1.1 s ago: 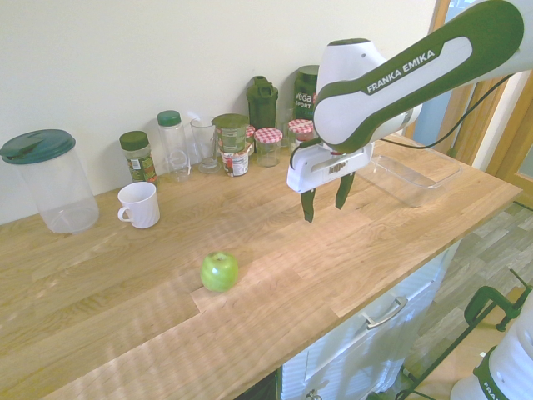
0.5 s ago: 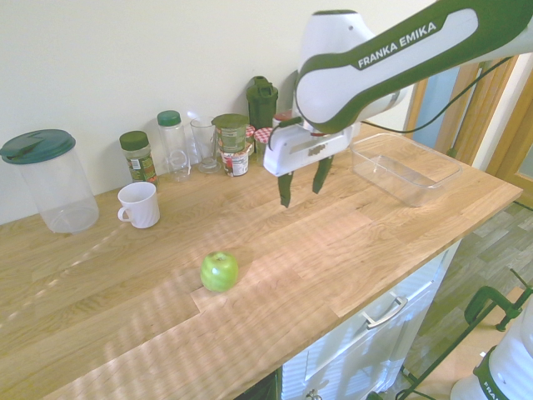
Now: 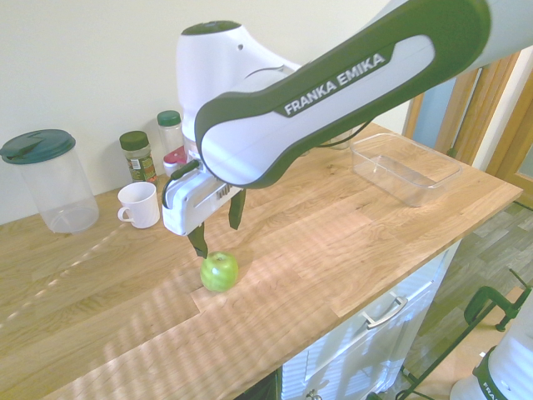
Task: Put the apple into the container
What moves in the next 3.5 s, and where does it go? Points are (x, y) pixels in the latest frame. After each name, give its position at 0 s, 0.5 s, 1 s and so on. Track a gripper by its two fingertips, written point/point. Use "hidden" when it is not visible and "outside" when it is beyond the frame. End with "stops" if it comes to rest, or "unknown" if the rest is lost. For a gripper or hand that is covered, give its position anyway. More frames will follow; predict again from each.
green apple: (219, 272) (219, 272) (220, 252) (222, 230) (250, 191) (346, 135) (399, 146) (399, 161)
robot gripper: (204, 258)/(234, 228) (211, 284)/(236, 252) (212, 267)/(236, 237) (213, 248)/(237, 220) (240, 208)/(265, 186) (334, 146)/(361, 136) (385, 155)/(411, 150) (386, 168)/(411, 164)

